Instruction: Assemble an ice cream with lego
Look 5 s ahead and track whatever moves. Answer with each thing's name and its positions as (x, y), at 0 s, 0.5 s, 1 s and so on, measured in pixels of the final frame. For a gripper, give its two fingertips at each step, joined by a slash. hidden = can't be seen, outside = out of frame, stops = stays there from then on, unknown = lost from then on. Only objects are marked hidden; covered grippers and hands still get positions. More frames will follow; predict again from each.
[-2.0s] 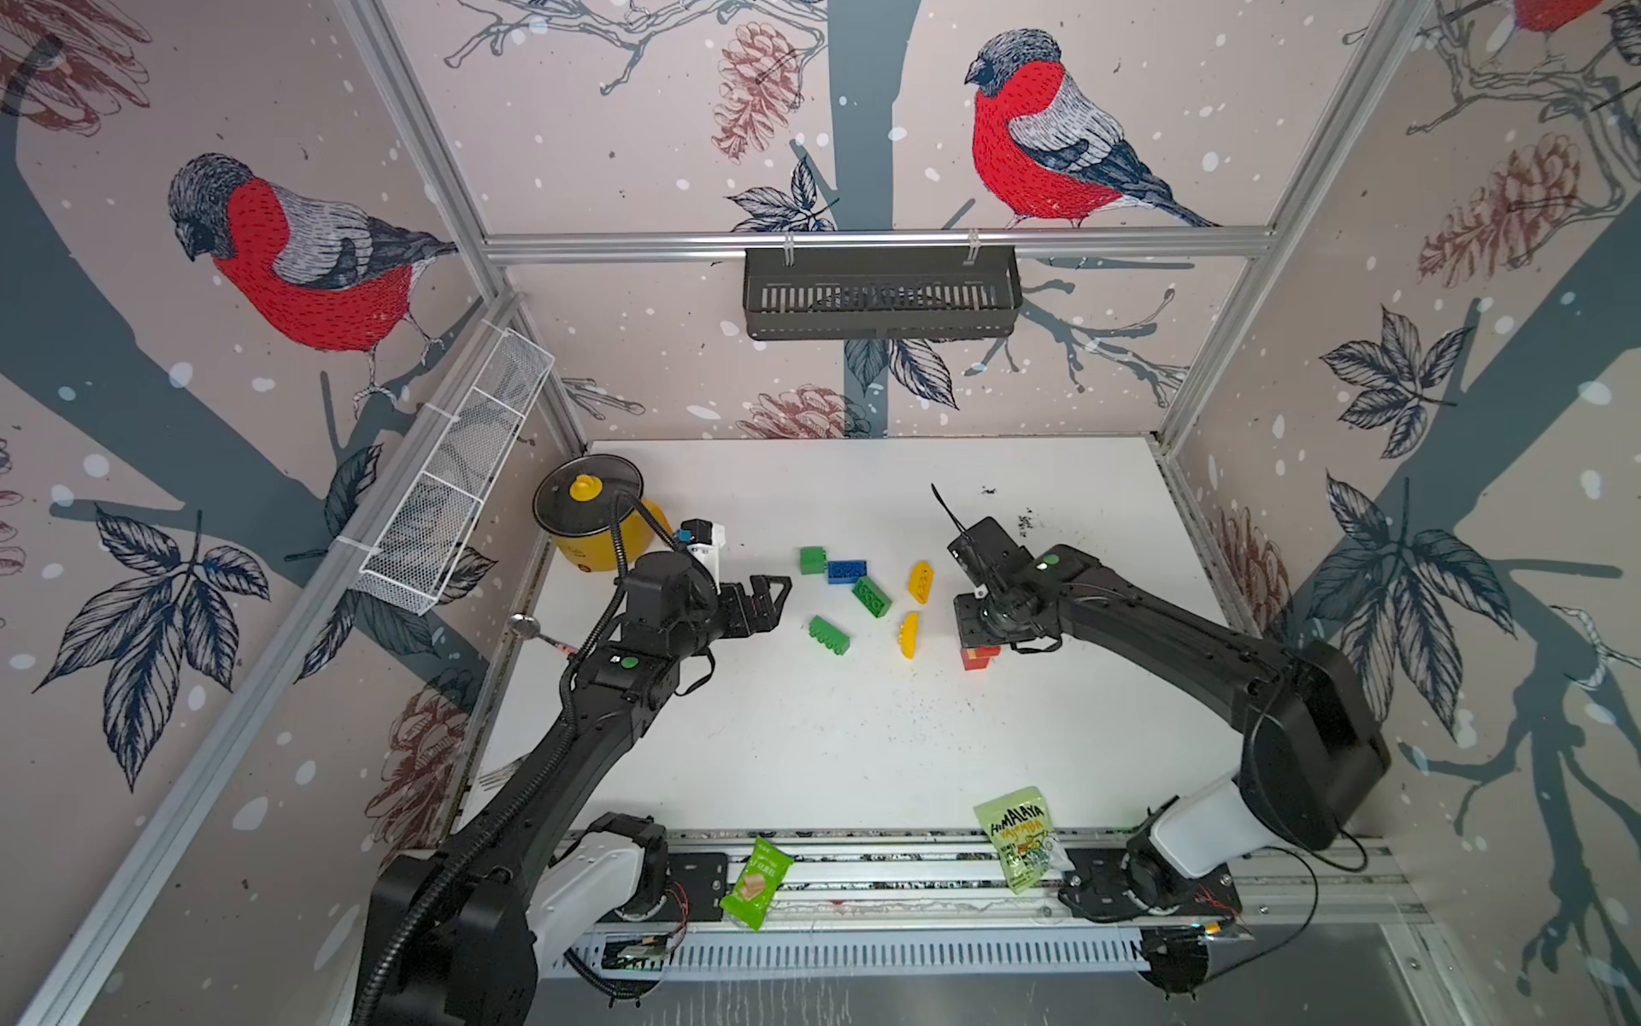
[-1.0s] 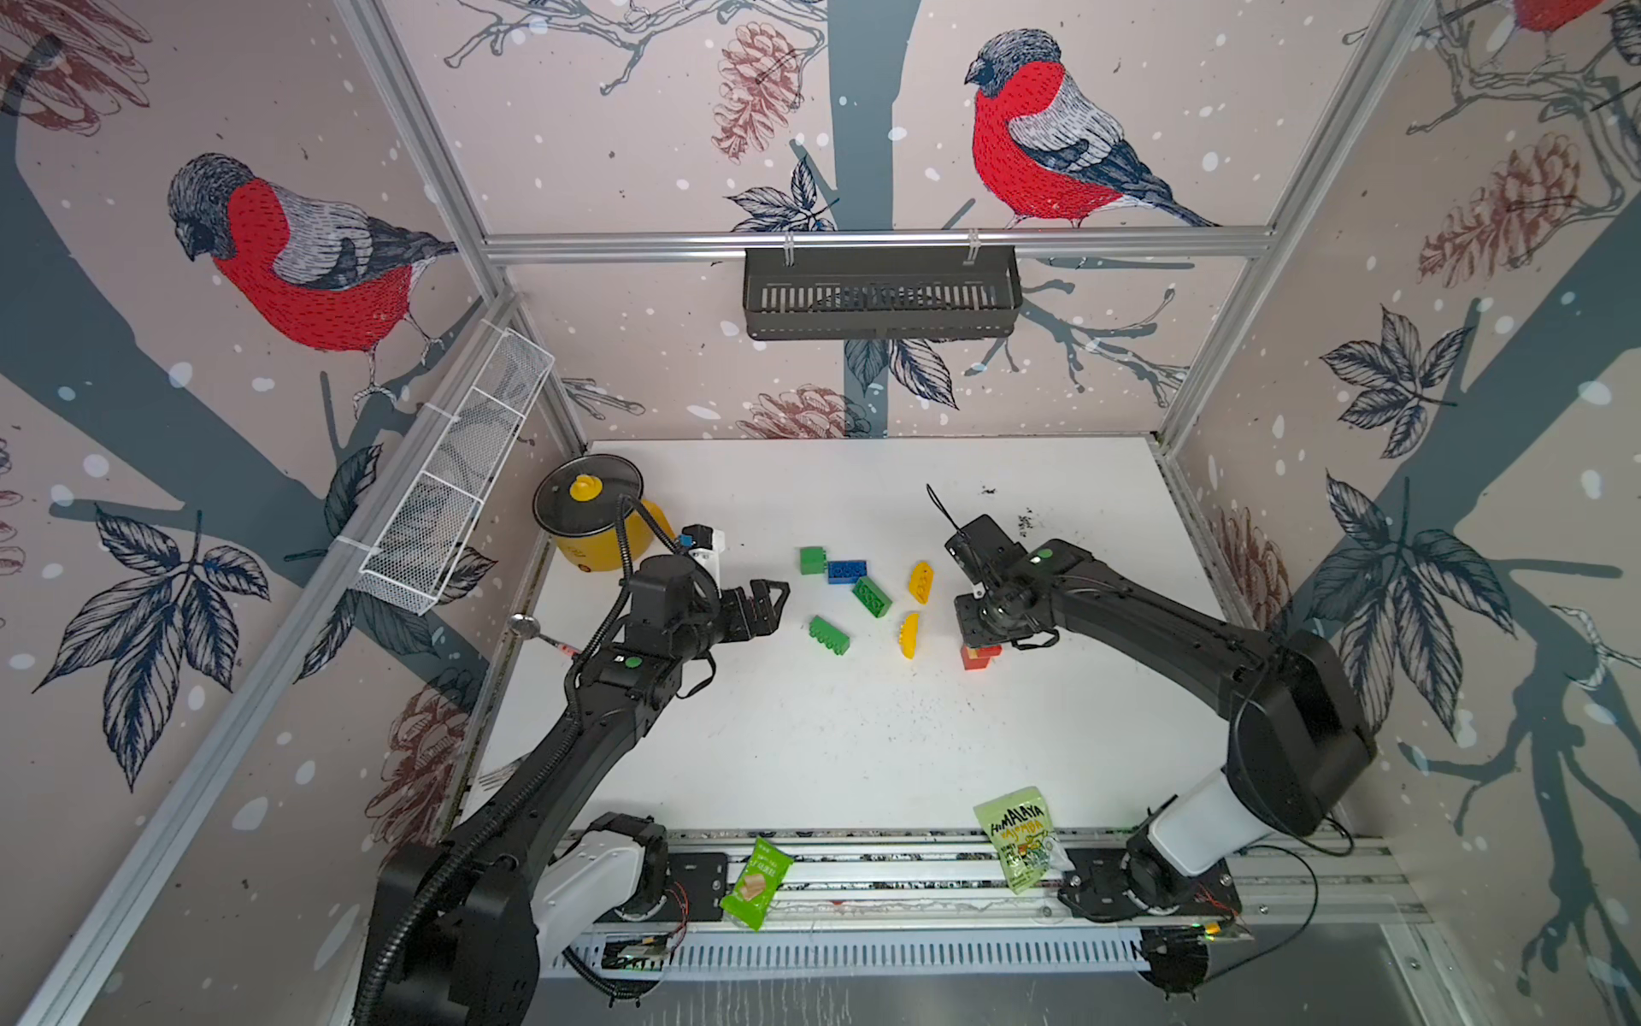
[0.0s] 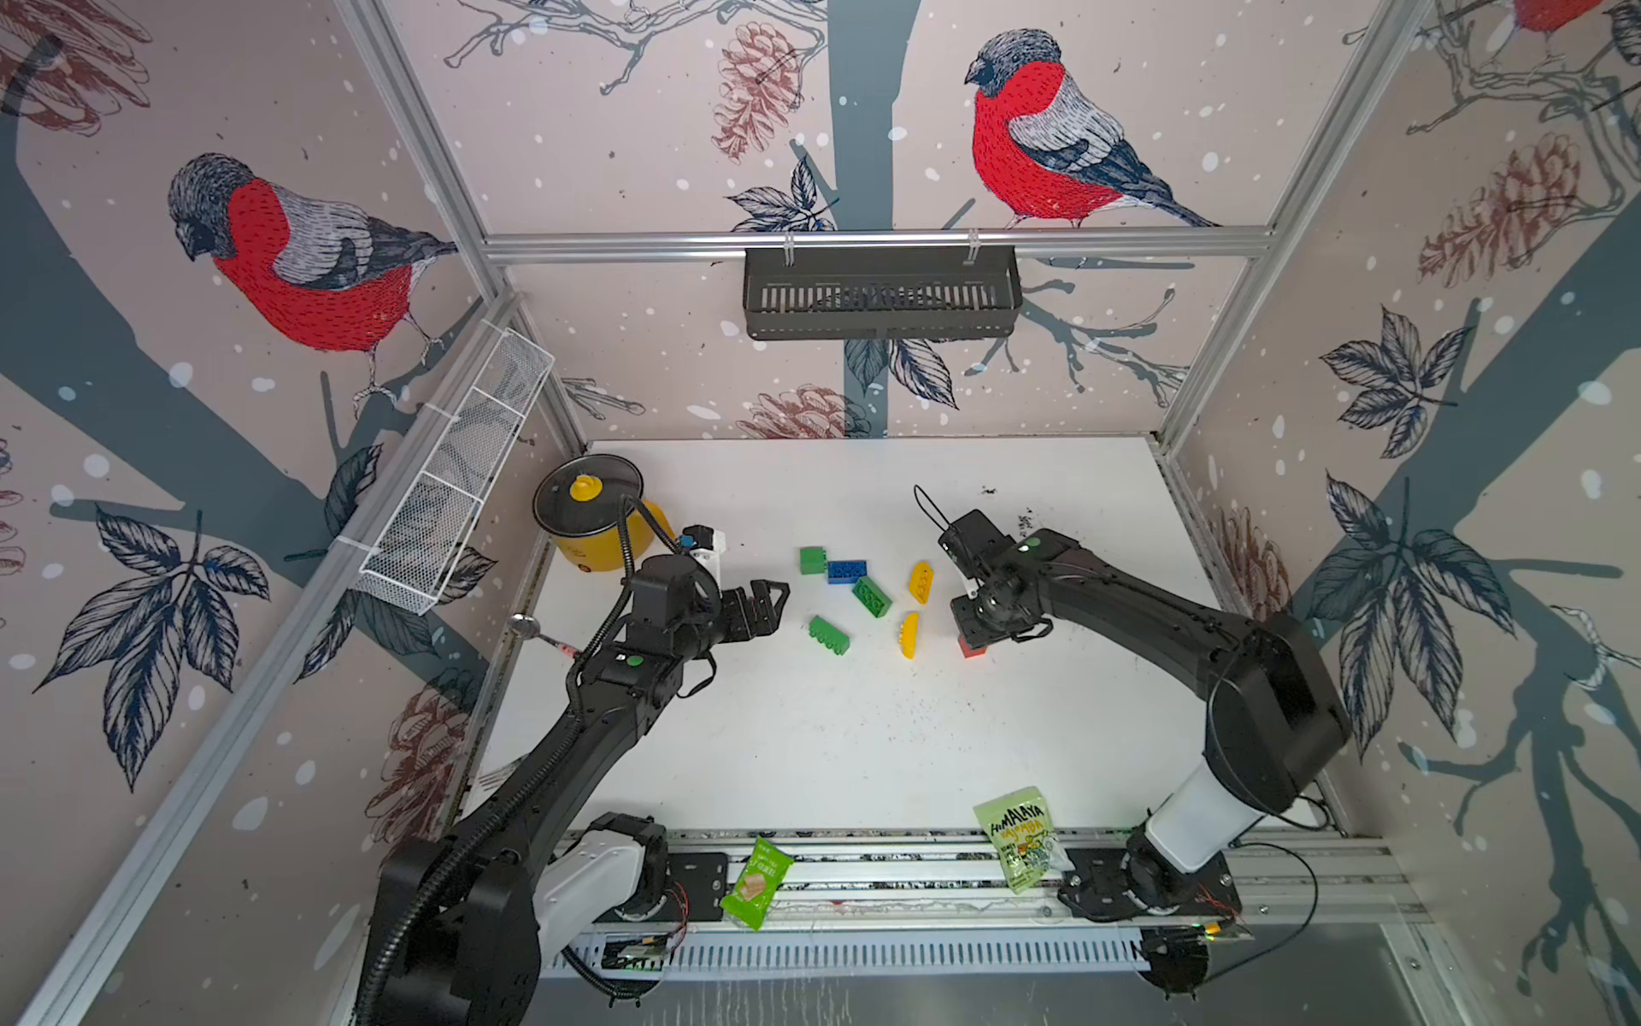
long green lego brick: (828, 634) (828, 634) (828, 634) (828, 634) (828, 634) (828, 634) (828, 634) hidden (843, 640) (855, 685) (866, 699)
robot's left gripper: (736, 595)/(787, 589) (735, 594)/(786, 588) (734, 594)/(785, 588) (733, 594)/(785, 588) (733, 594)/(785, 587) (685, 572)/(741, 555) (672, 581)/(726, 560) (671, 589)/(726, 568) (672, 591)/(727, 571) (683, 598)/(736, 578) (688, 600)/(739, 581)
robot's right gripper: (968, 633)/(996, 624) (969, 609)/(1002, 598) (967, 613)/(993, 604) (966, 617)/(984, 610) (966, 627)/(995, 615) (882, 584)/(915, 564) (821, 627)/(847, 606) (823, 638)/(840, 624) (829, 654)/(838, 649) (846, 702)/(853, 700) (853, 704)/(862, 703)

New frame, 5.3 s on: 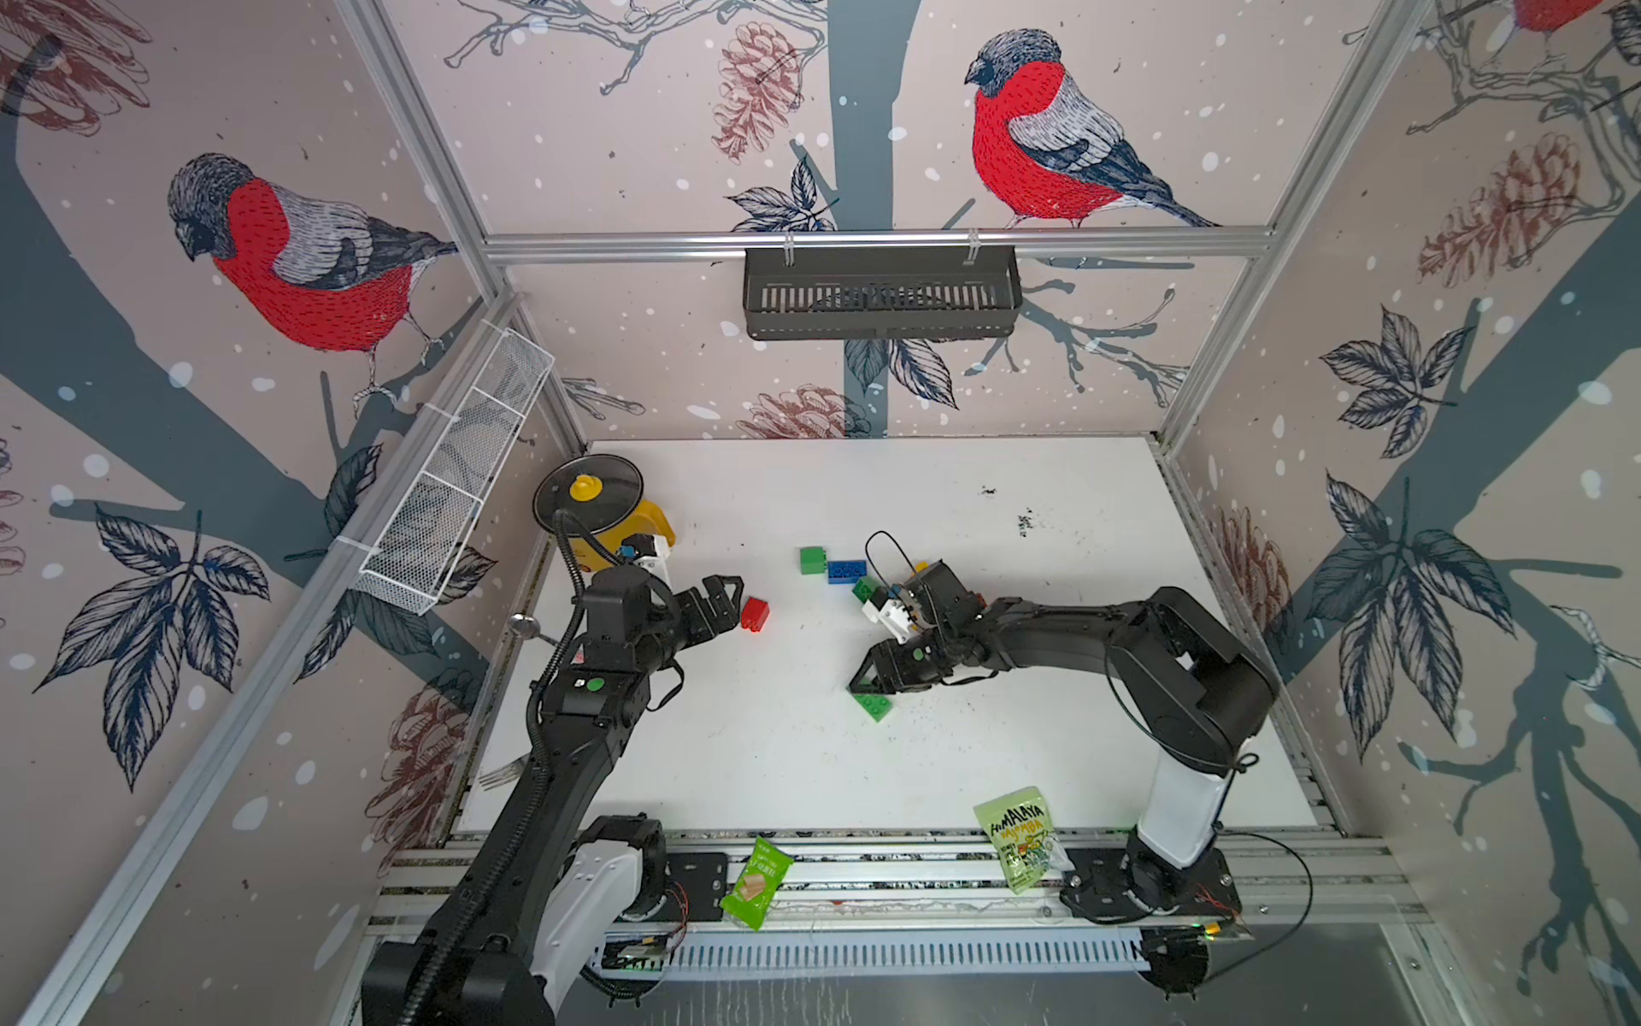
long green lego brick: (872, 698) (872, 695) (874, 695) hidden hidden hidden (984, 615) stops
robot's left gripper: (688, 601)/(739, 582) (687, 599)/(738, 580) (686, 599)/(738, 581) (687, 600)/(738, 581) (702, 600)/(752, 584) (764, 584)/(811, 581) stops
robot's right gripper: (852, 688)/(873, 687) (850, 672)/(878, 656) (860, 692)/(881, 675) (861, 697)/(879, 682) (881, 653)/(896, 643) (987, 592)/(1005, 587) (974, 604)/(992, 598) stops

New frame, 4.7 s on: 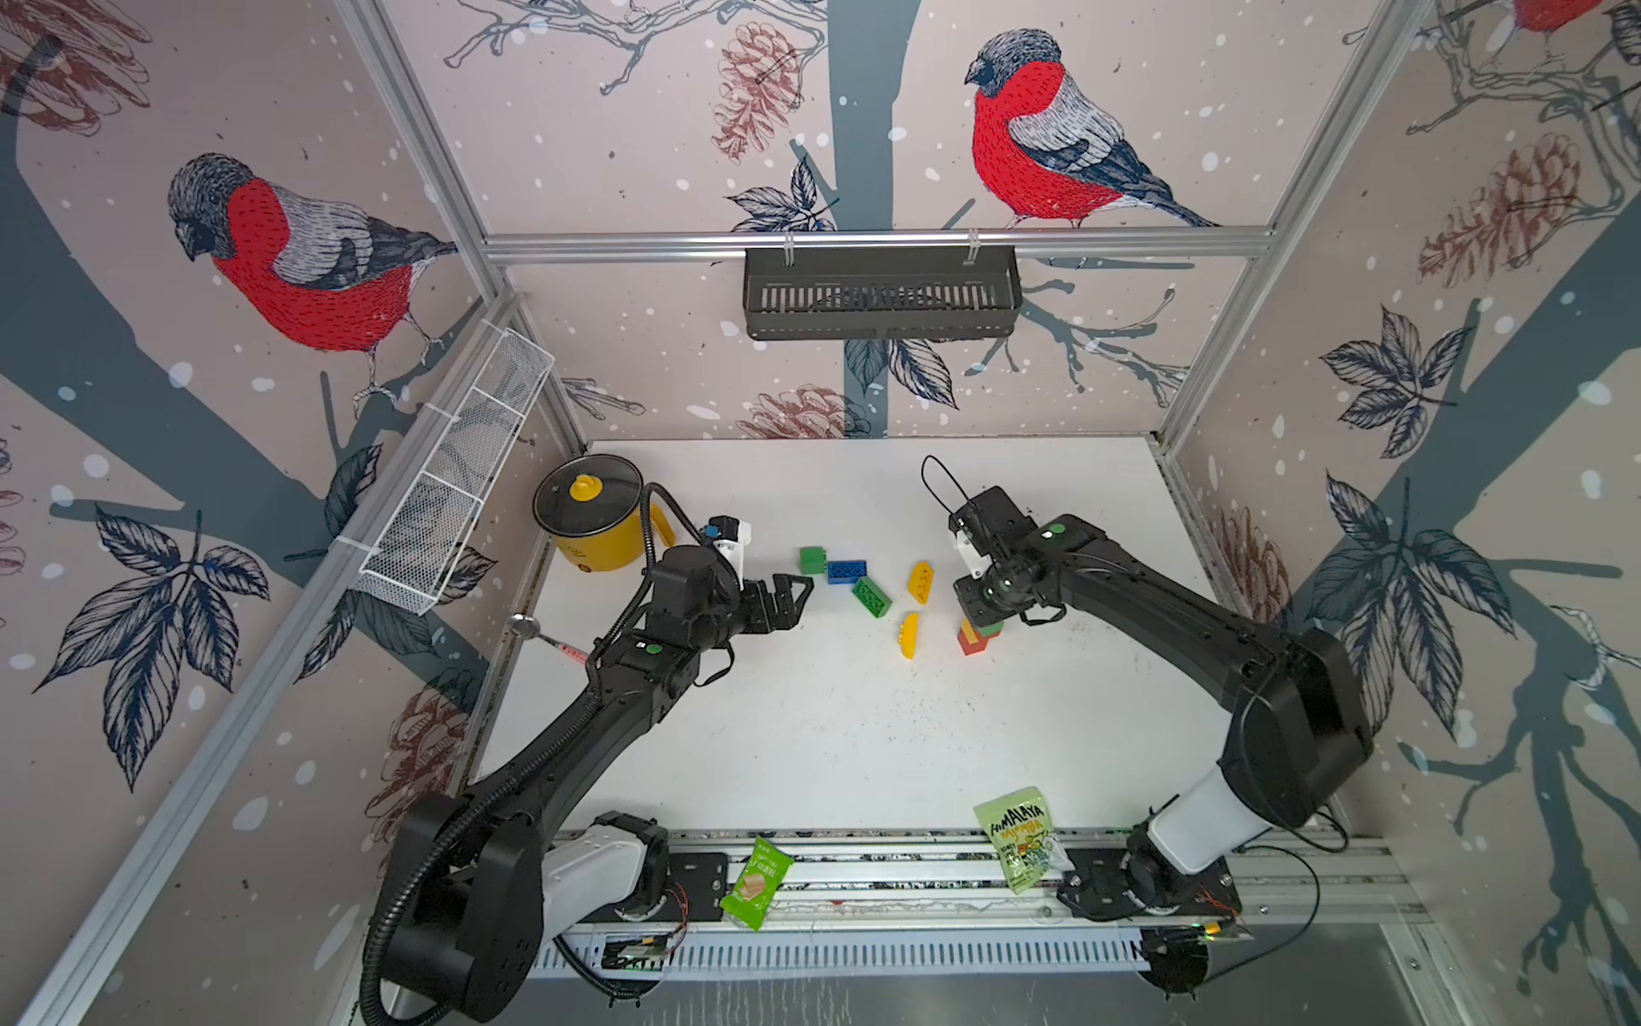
curved yellow lego brick: (908, 634) (908, 634) (908, 634) (908, 634) (908, 634) (908, 634) (908, 634) (908, 634) (870, 682) stops
robot's left gripper: (762, 585)/(811, 583) (762, 585)/(811, 584) (762, 584)/(811, 583) (761, 584)/(811, 583) (738, 581)/(792, 573) (707, 588)/(763, 576) stops
robot's right gripper: (969, 610)/(986, 603) (972, 607)/(989, 600) (969, 604)/(987, 599) (966, 610)/(993, 601) (935, 562)/(974, 550) (889, 640)/(928, 632) (894, 633)/(926, 630) (895, 633)/(909, 631) (851, 678)/(861, 676) (862, 680)/(886, 677) (863, 663)/(894, 656)

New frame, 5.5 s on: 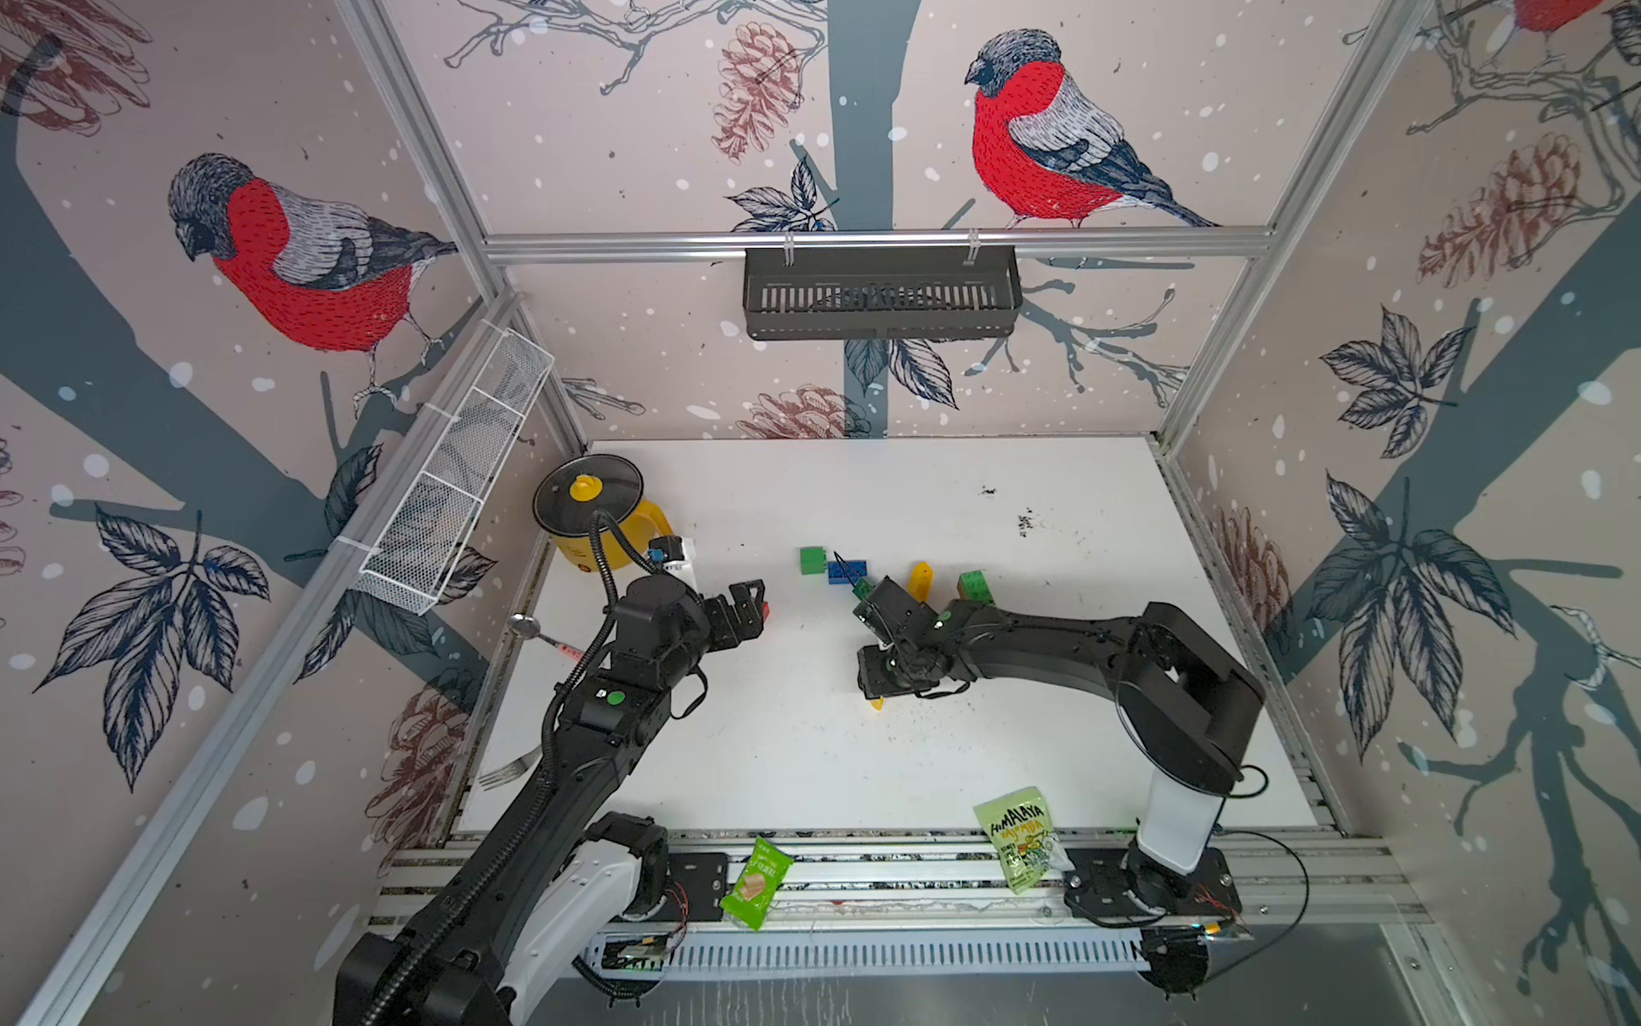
curved yellow lego brick: (872, 690) (872, 690) (846, 705) (846, 705) (846, 705) (846, 705) (850, 707) (872, 669) (975, 594) stops
robot's left gripper: (703, 596)/(760, 584) (703, 597)/(760, 584) (708, 600)/(764, 588) (711, 600)/(766, 589) (706, 597)/(762, 585) (668, 607)/(724, 584) (673, 610)/(728, 588) (680, 611)/(734, 590) (759, 578)/(809, 574) (777, 575)/(824, 574) (779, 576)/(826, 576)
robot's right gripper: (860, 682)/(889, 678) (858, 677)/(870, 675) (834, 690)/(841, 690) (833, 697)/(844, 698) (827, 671)/(855, 665) (827, 696)/(857, 683) (831, 704)/(852, 693) (843, 684)/(862, 676) (978, 566)/(998, 562) (972, 566)/(991, 562) (965, 573)/(984, 567)

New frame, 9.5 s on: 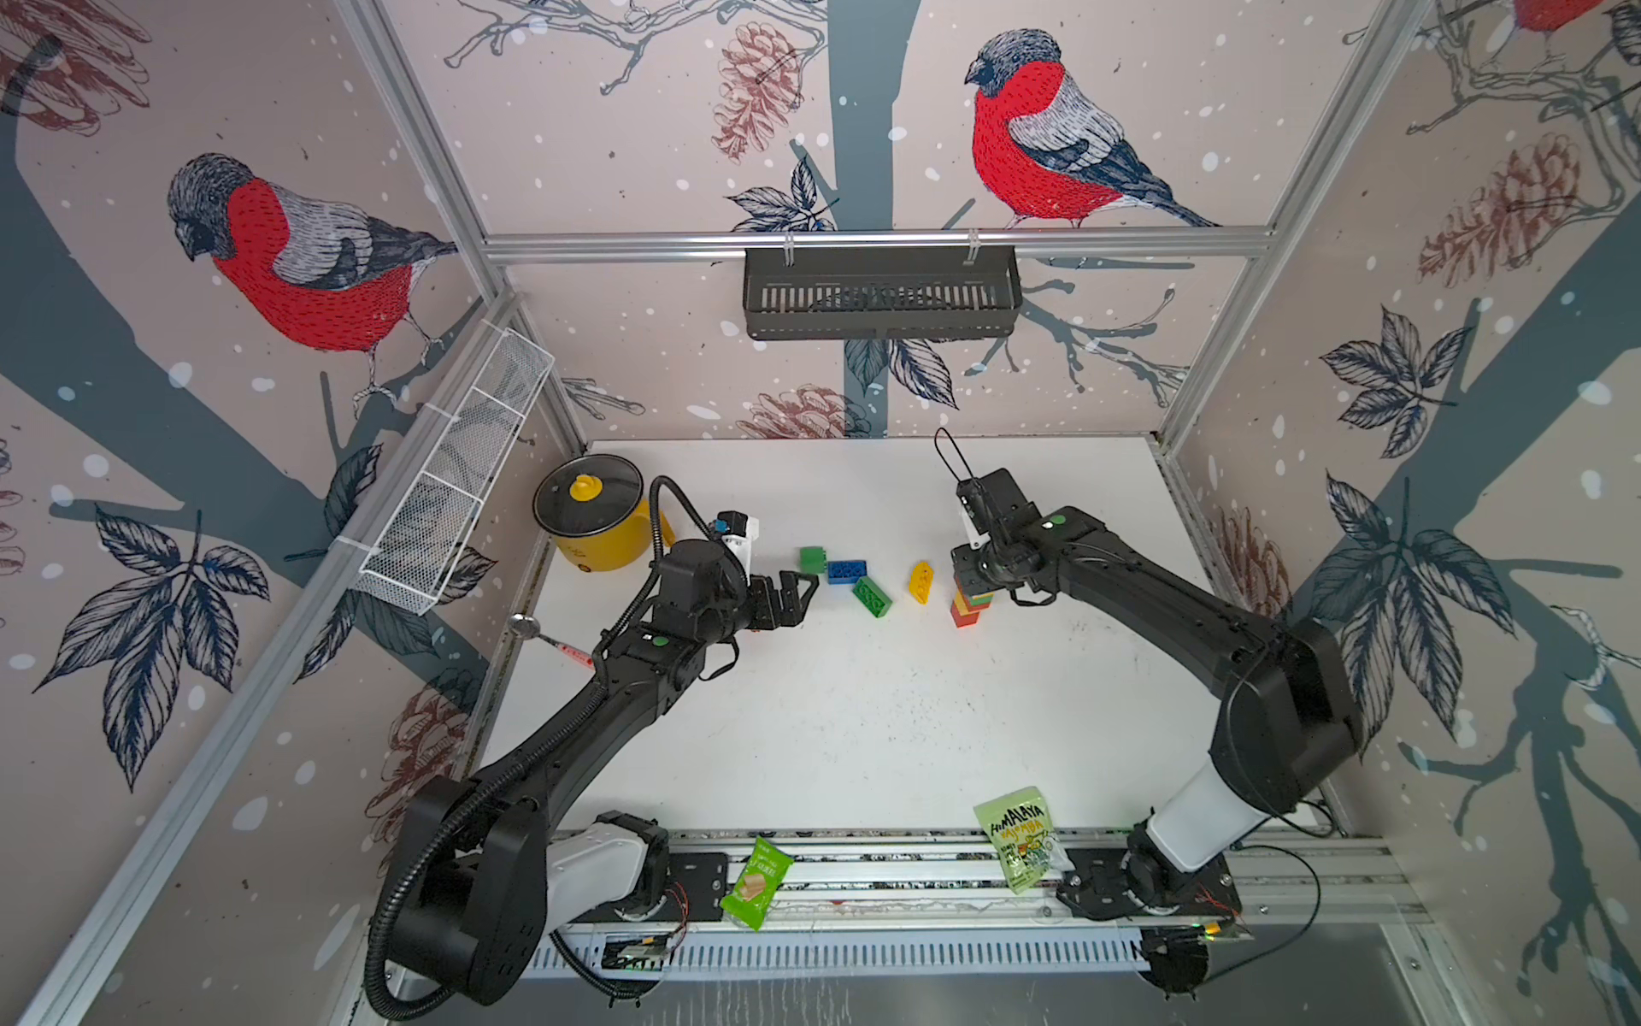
curved yellow lego brick: (974, 580) (974, 580) (976, 580) (977, 580) (977, 580) (977, 580) (976, 580) (974, 579) (976, 571) (996, 548) (1003, 554)
robot's left gripper: (767, 580)/(816, 580) (766, 581)/(816, 581) (765, 580)/(815, 580) (766, 582)/(815, 583) (768, 584)/(818, 585) (768, 586)/(817, 587) (767, 586)/(817, 587) (767, 587)/(817, 588) (770, 586)/(820, 589) (832, 534)/(878, 571) (920, 528)/(947, 586)
robot's right gripper: (965, 578)/(984, 573) (963, 570)/(981, 565) (959, 577)/(994, 567) (971, 595)/(1010, 588) (967, 594)/(1001, 590) (965, 594)/(993, 591) (966, 593)/(993, 590) (964, 586)/(987, 584) (969, 581)/(988, 580) (994, 546)/(1011, 547) (1003, 552)/(1016, 552)

